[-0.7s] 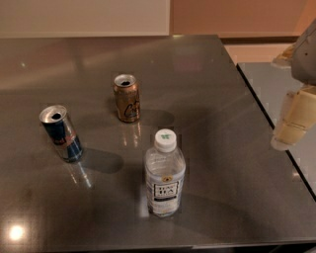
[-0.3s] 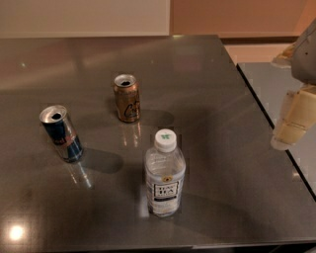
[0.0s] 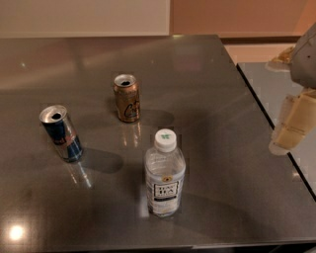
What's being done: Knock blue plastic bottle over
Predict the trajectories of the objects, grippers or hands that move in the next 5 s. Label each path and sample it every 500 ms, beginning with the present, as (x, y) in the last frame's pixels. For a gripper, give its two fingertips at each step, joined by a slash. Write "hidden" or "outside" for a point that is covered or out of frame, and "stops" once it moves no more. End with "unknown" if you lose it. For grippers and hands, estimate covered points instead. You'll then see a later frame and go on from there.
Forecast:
clear plastic tea bottle: (165, 175) (165, 175) (165, 175) (165, 175) (165, 175) (165, 176) (164, 176) (168, 170) (179, 157) (188, 148) (191, 147)
robot gripper: (266, 67)/(276, 152) (248, 76)/(267, 171) (224, 87)/(248, 189) (198, 99)/(224, 206) (172, 112)/(200, 223) (162, 126)/(182, 222) (159, 146)/(159, 198) (162, 144)/(159, 187) (170, 132)/(170, 175) (174, 126)/(178, 166) (175, 127)/(181, 164)

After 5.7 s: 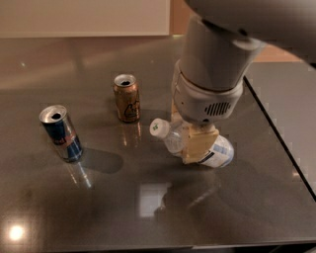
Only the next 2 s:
clear plastic tea bottle: (195, 145) (189, 145) (184, 144) (181, 147) (178, 156)
robot gripper: (176, 129)/(185, 162) (172, 132)/(180, 162) (168, 134)/(175, 162) (166, 133)/(177, 169) (160, 122)/(188, 187)

